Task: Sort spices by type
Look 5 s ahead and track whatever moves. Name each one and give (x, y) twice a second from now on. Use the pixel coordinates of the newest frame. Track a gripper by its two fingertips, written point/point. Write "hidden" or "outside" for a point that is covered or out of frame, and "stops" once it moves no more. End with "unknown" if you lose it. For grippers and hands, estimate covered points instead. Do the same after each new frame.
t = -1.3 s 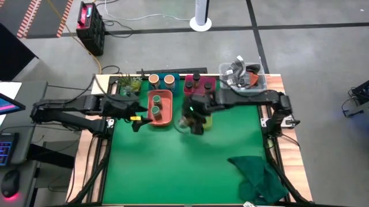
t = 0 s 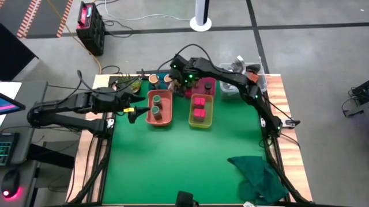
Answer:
robot's left gripper: (146, 99)/(150, 108) (146, 99)/(150, 108) (147, 98)/(151, 107) (146, 98)/(151, 107) (144, 96)/(148, 105) (140, 96)/(144, 104) (138, 94)/(143, 102) (135, 91)/(141, 100) (133, 92)/(138, 98) (139, 97)/(145, 103) (146, 106)/(151, 112)
robot's right gripper: (175, 89)/(178, 80) (174, 84)/(178, 75) (175, 88)/(179, 79) (175, 91)/(180, 80) (173, 90)/(177, 78) (170, 96)/(175, 82) (185, 106)/(191, 95) (205, 113)/(212, 107) (219, 112)/(225, 107) (221, 113)/(224, 109) (225, 112)/(226, 109)

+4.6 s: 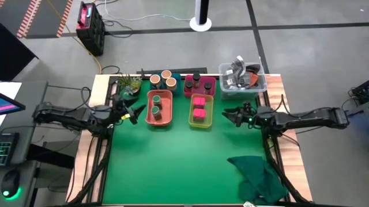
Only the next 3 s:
robot's left gripper: (140, 98)/(146, 105) (145, 106)/(150, 112) (144, 114)/(146, 118) (143, 116)/(145, 121) stops
robot's right gripper: (222, 113)/(224, 109) (226, 113)/(227, 110) (232, 115)/(232, 111) (233, 114)/(236, 110) stops

